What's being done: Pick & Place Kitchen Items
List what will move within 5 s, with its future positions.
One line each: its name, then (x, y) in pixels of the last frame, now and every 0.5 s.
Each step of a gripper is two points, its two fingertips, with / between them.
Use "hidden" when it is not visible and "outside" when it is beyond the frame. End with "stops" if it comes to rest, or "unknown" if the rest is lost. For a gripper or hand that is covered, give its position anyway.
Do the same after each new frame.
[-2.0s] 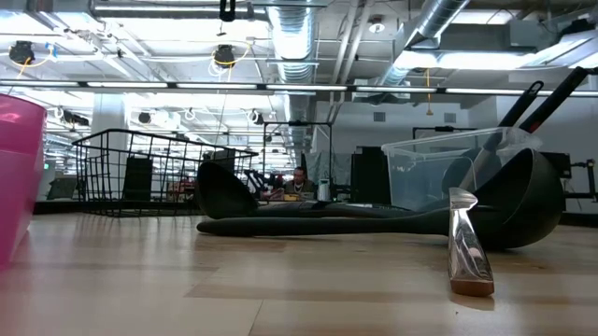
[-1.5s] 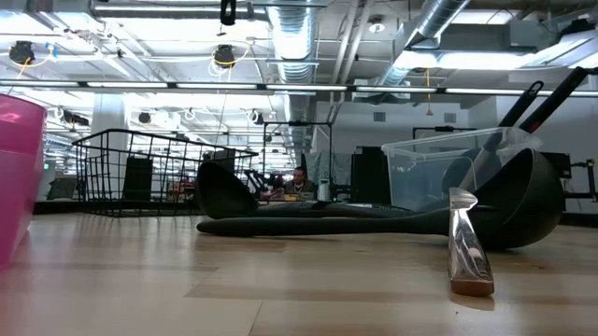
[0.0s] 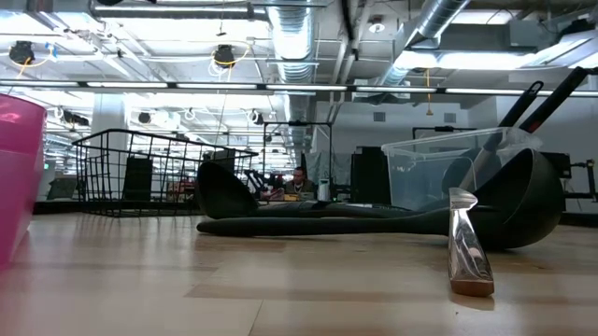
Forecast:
black slotted spatula: (345, 9) (403, 32) (443, 65) (485, 96) (499, 117) (494, 136) (490, 155) (487, 163) stops
robot's right gripper: outside (397, 3)/(397, 2) (418, 66)/(419, 66) (460, 98)/(460, 97) (473, 122)/(473, 121) (474, 128)/(474, 117) (467, 129)/(467, 114) (396, 61)/(406, 65) (343, 95)/(351, 97) (343, 183)/(348, 179) (347, 225)/(351, 220)

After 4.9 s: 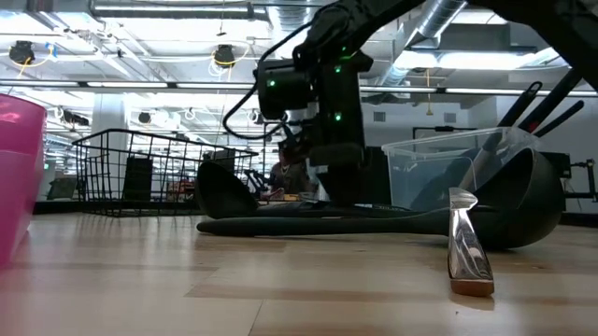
black ladle with white label: (285, 200) (280, 199) (290, 106) (290, 100) (291, 94) (292, 88) (282, 78) (274, 74) (244, 49) (216, 58) (200, 89)
robot's left gripper: outside outside outside (252, 9)/outside (240, 53)/(243, 46) (246, 86)/(249, 85) (238, 67)/(241, 66) (235, 67)/(237, 66) (213, 53)/(216, 53) (176, 49)/(180, 47) (148, 104)/(152, 102)
robot's right gripper: (347, 222)/(351, 216) (346, 224)/(347, 223) (337, 144)/(339, 145) (344, 117)/(345, 118) (343, 120)/(345, 121) (337, 117)/(340, 118) (318, 108)/(321, 110) (301, 96)/(313, 104) (298, 4)/(312, 27) outside outside

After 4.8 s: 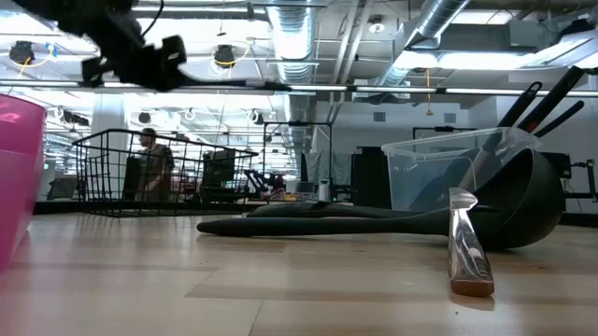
black ladle with white label: (201, 80) (198, 103) (196, 126) (193, 149) (183, 175) (179, 185) stops
copper table knife: hidden hidden hidden hidden hidden hidden hidden hidden hidden (366, 164) (315, 93)
robot's left gripper: (156, 84)/(160, 83) (143, 116)/(147, 115) (137, 125)/(142, 125) (136, 126)/(147, 126) (146, 129)/(168, 127) (196, 89)/(208, 77) (204, 37)/(208, 15) (198, 29)/(202, 6) (198, 27)/(201, 4) (198, 27)/(201, 4) (207, 27)/(208, 2)
robot's right gripper: outside outside outside outside outside/(350, 9) (384, 51)/(400, 60) (392, 164)/(390, 165) (386, 201)/(381, 197) (378, 229)/(376, 227) (352, 178)/(352, 178) (293, 12)/(293, 12)

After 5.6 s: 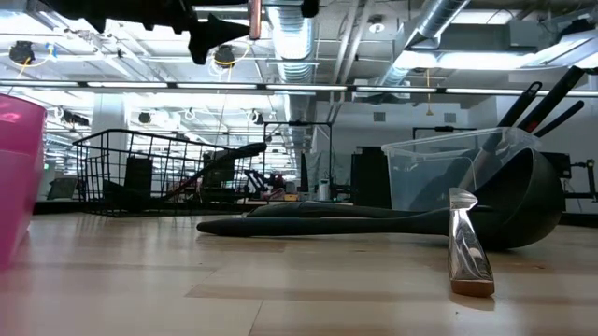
copper table knife: (255, 7) (253, 6) (252, 5) (251, 3) (253, 6) (255, 9) (242, 21) (173, 21) hidden hidden hidden
pink plastic bin: (17, 175) (17, 175) (17, 175) (17, 175) (17, 175) (17, 175) (17, 175) (17, 175) (38, 181) (65, 188) (68, 187)
robot's left gripper: (252, 29)/(250, 2) (254, 19)/outside (253, 4)/outside (264, 11)/outside outside (261, 11)/(261, 11) (232, 40)/(232, 40) (151, 44)/(151, 44) outside outside outside
robot's right gripper: outside outside outside outside outside outside outside outside outside outside (342, 11)/(350, 36)

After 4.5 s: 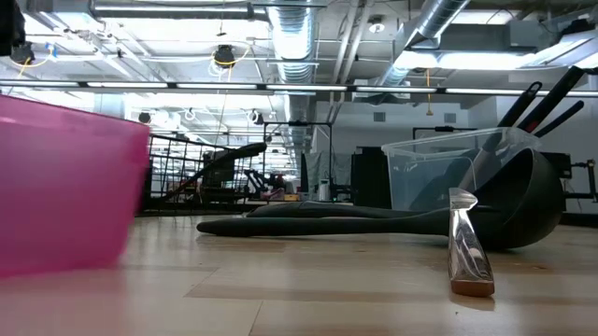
shiny copper table knife: (466, 239) (466, 239) (466, 239) (466, 239) (468, 245) (542, 242) (537, 224) (420, 212) (304, 200) (291, 189) (285, 182)
large black ladle: (447, 206) (447, 206) (447, 206) (447, 206) (447, 206) (449, 207) (428, 206) (377, 186) (325, 165) (321, 158) (316, 150)
dark gray serving spoon: (363, 225) (363, 225) (363, 225) (363, 225) (363, 225) (369, 225) (349, 224) (301, 210) (252, 196) (248, 185) (244, 175)
robot's left gripper: outside outside (76, 58)/(52, 7) (168, 14)/outside (191, 12)/outside (200, 20)/outside (207, 29)/outside (236, 60)/(241, 30) (260, 96)/(264, 67) (279, 118)/(283, 89) (290, 146)/(297, 122)
robot's right gripper: outside (342, 11)/(350, 36) (416, 148)/(429, 151) (413, 155)/(433, 170) (422, 185)/(441, 207) (443, 216)/(452, 225) (428, 212)/(429, 213) (363, 182)/(363, 182) (339, 163)/(339, 164) (335, 159)/(335, 159) (331, 153)/(331, 153)

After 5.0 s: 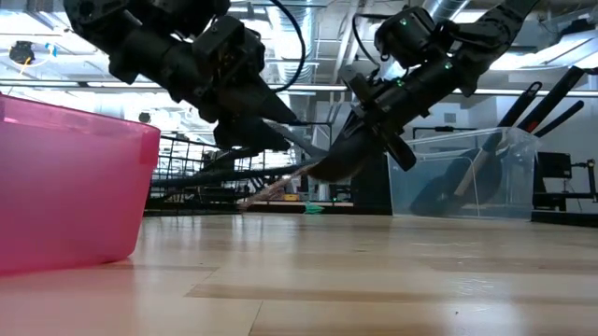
shiny copper table knife: (285, 182) (285, 166) (281, 164) (267, 208) (271, 211) (275, 215) (278, 217) (284, 215) (284, 194) (266, 105) (144, 94)
large black ladle: (316, 150) (307, 140) (307, 143) (333, 185) (338, 194) (343, 202) (348, 208) stops
dark gray serving spoon: (244, 175) (238, 168) (240, 173) (264, 216) (263, 217) (262, 218) (261, 218) (268, 218) stops
robot's left gripper: (290, 146)/(297, 122) (284, 158)/(292, 138) (275, 169)/(284, 154) (283, 165)/(286, 158) (282, 163)/(285, 148) (270, 189)/(275, 183) (264, 222)/(270, 223) (257, 240)/(258, 240) (260, 204)/(261, 204) (248, 117)/(248, 116) (85, 21)/(83, 18)
robot's right gripper: (331, 153)/(331, 153) (323, 140)/(323, 140) (317, 128)/(317, 129) (315, 124)/(315, 125) (324, 140)/(324, 140) (324, 141)/(324, 141) (324, 141)/(324, 141) (323, 139)/(323, 139) (322, 114)/(322, 114) (344, 27)/(344, 27) (354, 7)/(354, 7)

